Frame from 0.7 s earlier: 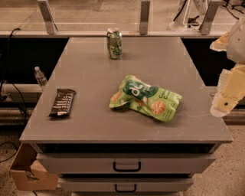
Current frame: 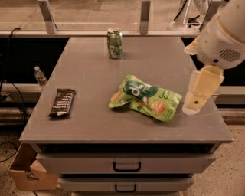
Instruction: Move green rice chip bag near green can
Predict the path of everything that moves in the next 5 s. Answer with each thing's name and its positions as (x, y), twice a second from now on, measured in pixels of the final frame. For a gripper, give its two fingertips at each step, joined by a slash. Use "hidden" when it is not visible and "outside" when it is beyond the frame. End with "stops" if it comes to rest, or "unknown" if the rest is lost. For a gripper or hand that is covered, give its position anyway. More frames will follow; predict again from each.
green rice chip bag: (145, 98) (145, 98) (145, 98) (145, 98) (146, 100) (147, 101) (151, 101) (147, 86) (145, 79) (144, 72) (141, 56)
robot gripper: (189, 112)/(185, 51) (164, 115)/(164, 58) (139, 117)/(142, 65) (131, 117)/(135, 73) (127, 113)/(131, 82) (128, 107)/(131, 90) (132, 100)/(134, 94) (133, 79)/(135, 74) (133, 71)/(135, 66) (133, 65)/(135, 60) (134, 49)/(136, 45)

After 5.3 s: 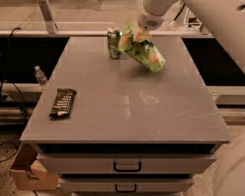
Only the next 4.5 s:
green rice chip bag: (142, 49) (150, 46) (153, 47) (154, 50) (154, 53) (154, 54) stops
robot gripper: (135, 42)/(137, 38) (144, 39)/(145, 35) (146, 40)/(147, 36) (144, 44)/(146, 40) (142, 48)/(144, 44) (142, 49)/(144, 45) (142, 56)/(143, 39) (145, 63)/(144, 31) (150, 63)/(151, 29) (167, 60)/(164, 27)

